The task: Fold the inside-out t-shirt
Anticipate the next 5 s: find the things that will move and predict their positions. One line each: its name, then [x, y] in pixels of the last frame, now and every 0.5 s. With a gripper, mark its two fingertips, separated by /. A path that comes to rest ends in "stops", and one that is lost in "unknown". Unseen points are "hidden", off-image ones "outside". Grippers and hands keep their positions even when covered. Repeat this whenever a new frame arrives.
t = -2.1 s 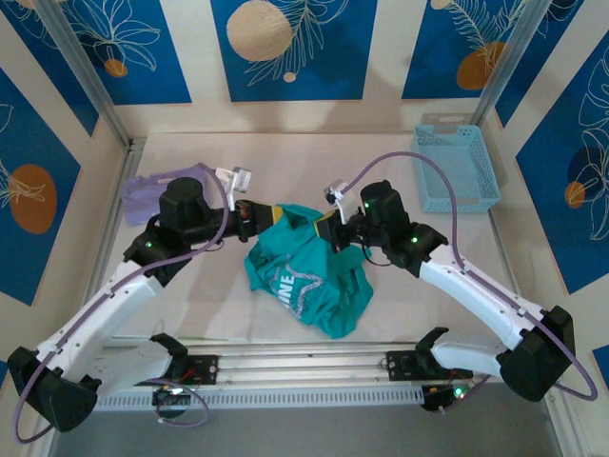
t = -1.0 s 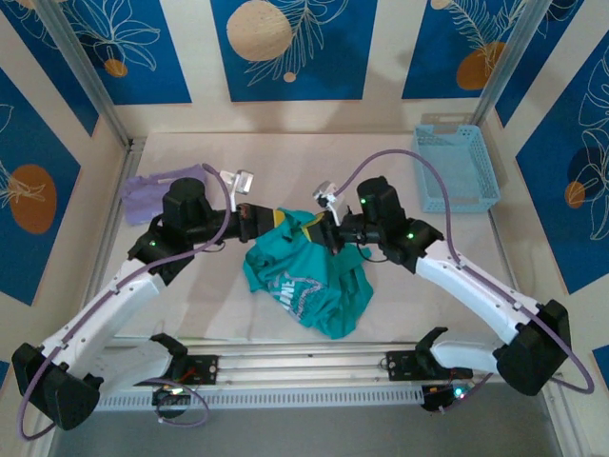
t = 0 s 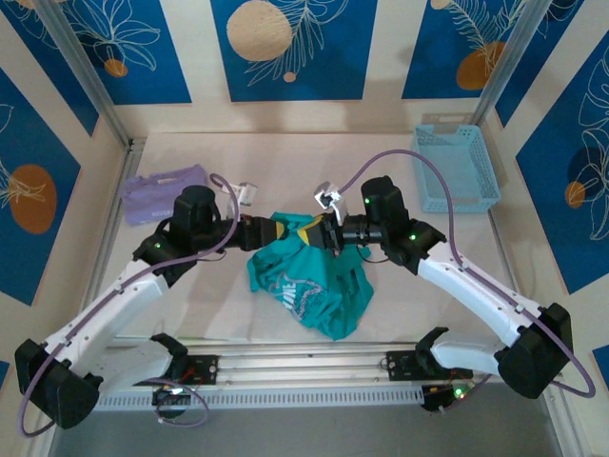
robot's right gripper: [299, 232]/[300, 231] [309, 228]/[309, 228] [316, 225]/[320, 222] [311, 245]/[315, 239] [292, 248]/[295, 244] [291, 243]/[296, 236] [292, 237]/[294, 234] [299, 233]/[299, 232] [290, 247]/[290, 246] [305, 245]/[310, 235] [276, 262]/[277, 261]

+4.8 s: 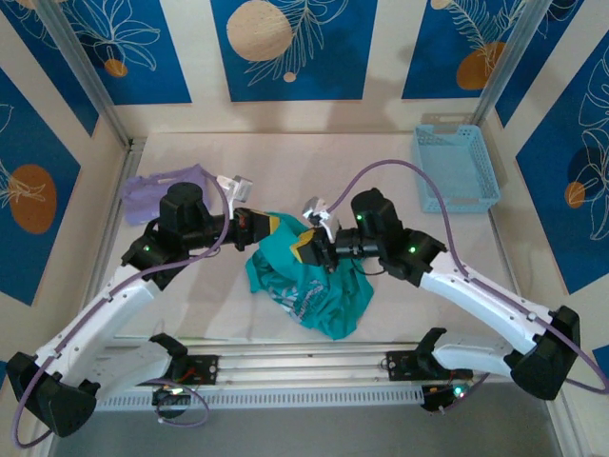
robot's left gripper: [277, 220]/[277, 220] [281, 222]/[281, 222] [281, 226]/[281, 226] [281, 226]/[281, 226] [280, 227]/[280, 227] [259, 224]/[259, 224] [236, 226]/[253, 228] [251, 225]/[272, 234] [273, 231]/[286, 252] [281, 239]/[290, 257] [295, 239]/[296, 239]
robot's right gripper: [291, 249]/[293, 246] [282, 276]/[284, 262] [305, 244]/[314, 231] [315, 243]/[324, 230] [296, 237]/[297, 235] [307, 226]/[307, 226] [299, 226]/[299, 225] [298, 230]/[299, 229] [301, 242]/[301, 241] [301, 239]/[301, 239] [322, 223]/[330, 216]

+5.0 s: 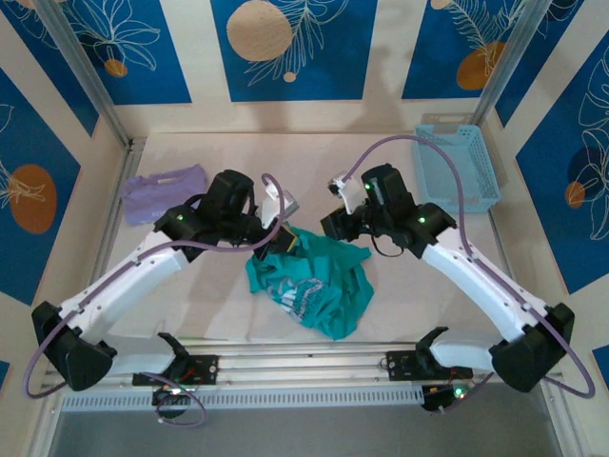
robot's left gripper: [295, 239]/[296, 239] [298, 237]/[298, 237] [293, 236]/[293, 237] [266, 221]/[280, 235] [288, 239]/[294, 250] [292, 236]/[302, 247] [295, 235]/[297, 237] [293, 231]/[293, 231] [292, 228]/[292, 228] [294, 228]/[294, 228] [275, 211]/[275, 211]
robot's right gripper: [321, 223]/[330, 217] [309, 255]/[317, 244] [306, 246]/[306, 245] [305, 240]/[305, 239] [305, 233]/[305, 233] [307, 233]/[307, 233] [309, 234]/[309, 233] [315, 230]/[316, 230] [323, 237]/[330, 231] [295, 254]/[301, 246] [303, 240]/[303, 240]

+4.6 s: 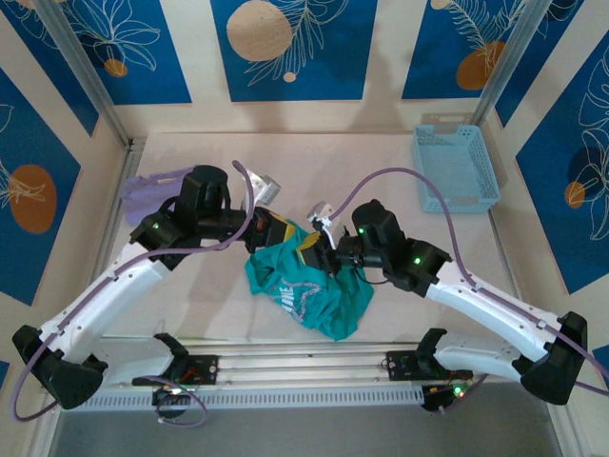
robot's left gripper: [293, 229]/[293, 229] [274, 211]/[276, 212] [257, 222]/[271, 231] [282, 229]/[290, 235] [294, 227]/[294, 227] [308, 230]/[308, 230] [299, 221]/[304, 224] [281, 223]/[295, 230] [287, 218]/[296, 221] [290, 219]/[290, 219] [294, 229]/[294, 229]
robot's right gripper: [298, 249]/[300, 246] [302, 239]/[302, 238] [298, 235]/[298, 234] [299, 233]/[299, 233] [306, 224]/[310, 221] [306, 255]/[316, 240] [310, 232]/[311, 232] [315, 232]/[316, 232] [316, 236]/[316, 236] [323, 235]/[324, 234] [323, 236]/[329, 229]

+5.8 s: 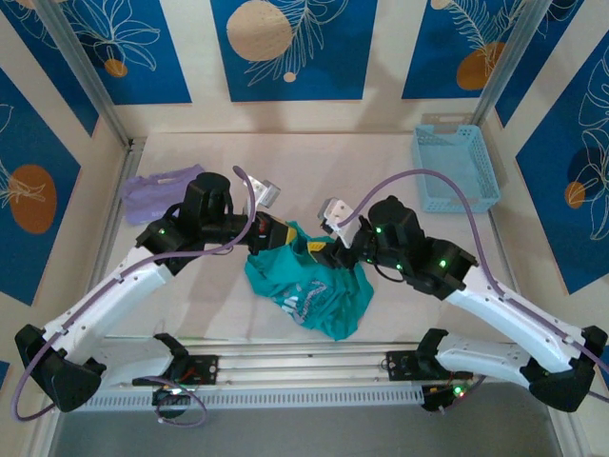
robot's left gripper: [294, 232]/[294, 232] [288, 229]/[288, 229] [251, 229]/[266, 235] [250, 251]/[259, 255] [256, 251]/[266, 255] [257, 242]/[265, 246] [260, 239]/[260, 239] [268, 229]/[268, 229] [243, 225]/[243, 225] [235, 238]/[244, 240] [235, 248]/[247, 251]
robot's right gripper: [310, 244]/[322, 223] [309, 231]/[309, 230] [281, 223]/[281, 223] [278, 220]/[279, 220] [279, 219]/[280, 219] [279, 219]/[280, 218] [285, 216]/[285, 215] [288, 211]/[289, 211] [294, 209]/[295, 209] [276, 217]/[277, 217] [267, 214]/[268, 214]

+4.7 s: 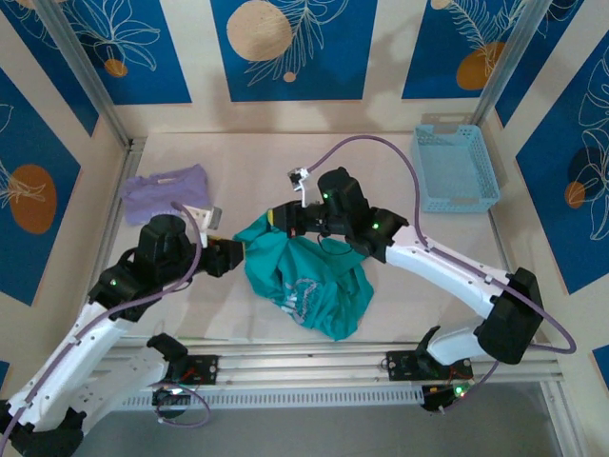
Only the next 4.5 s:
robot's left gripper: [231, 242]/[243, 245] [239, 249]/[252, 251] [240, 246]/[254, 248] [246, 237]/[256, 239] [248, 236]/[259, 238] [256, 230]/[258, 231] [241, 227]/[241, 227] [232, 225]/[232, 225] [231, 224]/[231, 224] [224, 201]/[224, 201]
robot's right gripper: [269, 214]/[270, 214] [267, 213]/[268, 213] [267, 213]/[268, 213] [267, 213]/[268, 213] [267, 213]/[268, 212] [267, 213]/[268, 213] [291, 212]/[303, 207] [327, 237]/[346, 234] [332, 248]/[347, 245] [360, 198]/[361, 197]

